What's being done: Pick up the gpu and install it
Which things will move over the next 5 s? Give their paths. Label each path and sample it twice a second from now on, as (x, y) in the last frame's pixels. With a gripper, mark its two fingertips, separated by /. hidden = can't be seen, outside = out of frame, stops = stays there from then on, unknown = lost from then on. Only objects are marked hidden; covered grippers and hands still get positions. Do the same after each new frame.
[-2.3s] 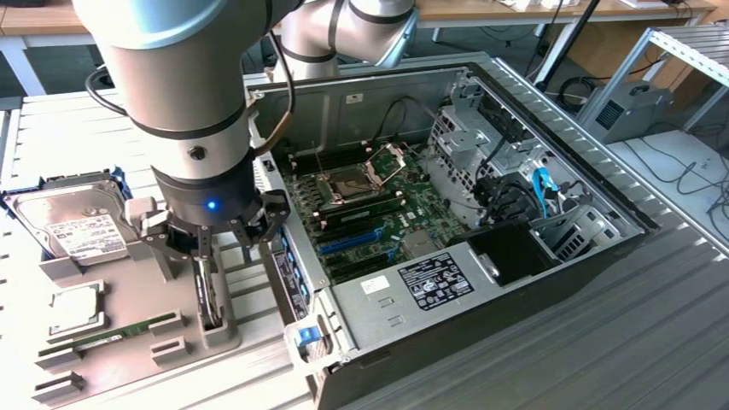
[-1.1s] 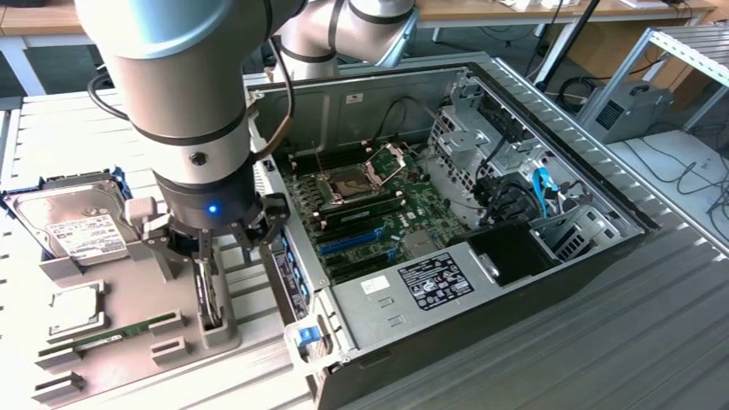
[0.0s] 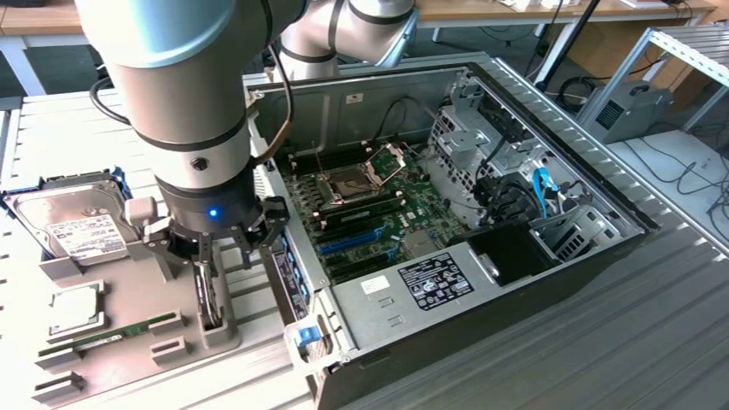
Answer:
graphics card: (206, 281) (206, 281) (206, 281) (206, 281) (206, 281) (206, 281) (206, 281) (206, 281) (203, 278) (199, 271) (197, 268)
gripper: (248, 263)/(219, 270) (247, 264)/(218, 271) (241, 265)/(211, 273) (231, 266)/(201, 273) (223, 261)/(193, 268) (220, 257)/(191, 264) (216, 258)/(186, 265) (215, 262)/(187, 269) (209, 265)/(194, 268) (205, 251)/(189, 254) (203, 247)/(188, 250)

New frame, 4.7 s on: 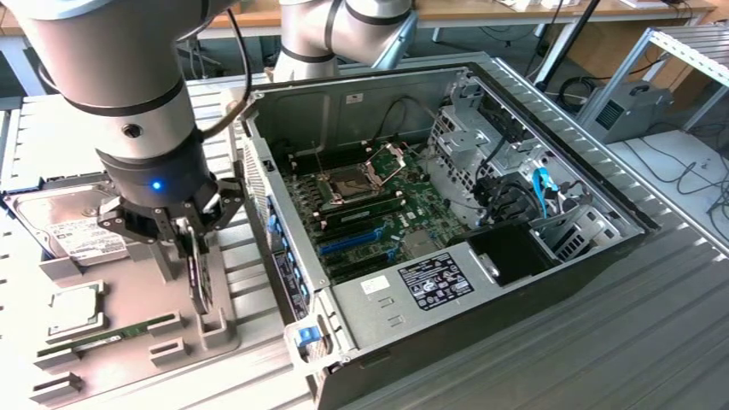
graphics card: (197, 269) (197, 267) (196, 266) (196, 264) (195, 263) (194, 262) (194, 260) (194, 259) stops
gripper: (204, 248)/(188, 251) (203, 246)/(188, 250) (202, 245)/(187, 248) (202, 243)/(186, 246) (201, 241)/(186, 245) (201, 239)/(185, 243) (200, 238)/(184, 241) (200, 236)/(184, 239) stops

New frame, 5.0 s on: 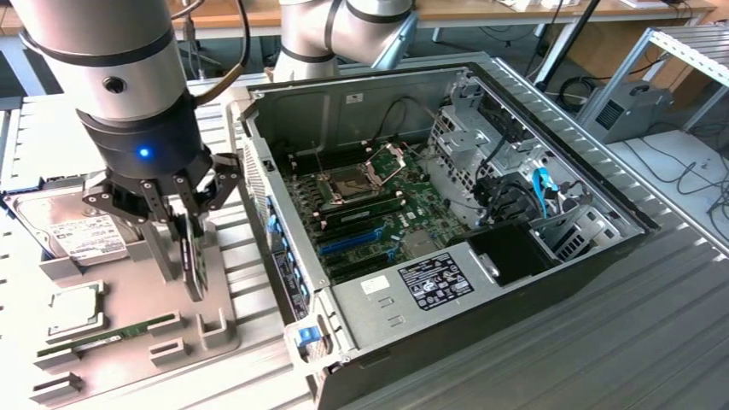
graphics card: (191, 254) (191, 252) (191, 251) (190, 249) (190, 248) (189, 246) (188, 244) (188, 242) stops
gripper: (198, 231)/(182, 234) (198, 229)/(181, 232) (197, 228)/(181, 231) (197, 226)/(180, 230) (196, 224)/(179, 228) (196, 223)/(179, 226) (195, 220)/(178, 224) (194, 218)/(177, 222) (194, 216)/(176, 220) stops

